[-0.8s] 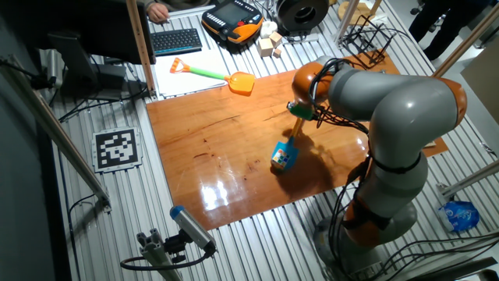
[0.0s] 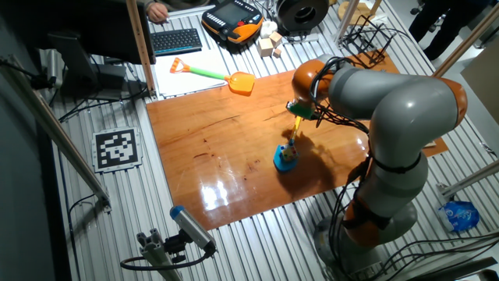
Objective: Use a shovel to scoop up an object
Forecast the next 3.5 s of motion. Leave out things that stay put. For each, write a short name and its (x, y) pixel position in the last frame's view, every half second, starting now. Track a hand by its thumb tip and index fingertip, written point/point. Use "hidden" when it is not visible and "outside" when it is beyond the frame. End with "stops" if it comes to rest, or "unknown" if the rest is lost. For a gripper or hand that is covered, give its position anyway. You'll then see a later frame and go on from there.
human hand: (168, 15)/(165, 20) outside outside outside outside outside outside (163, 20)/(158, 28)

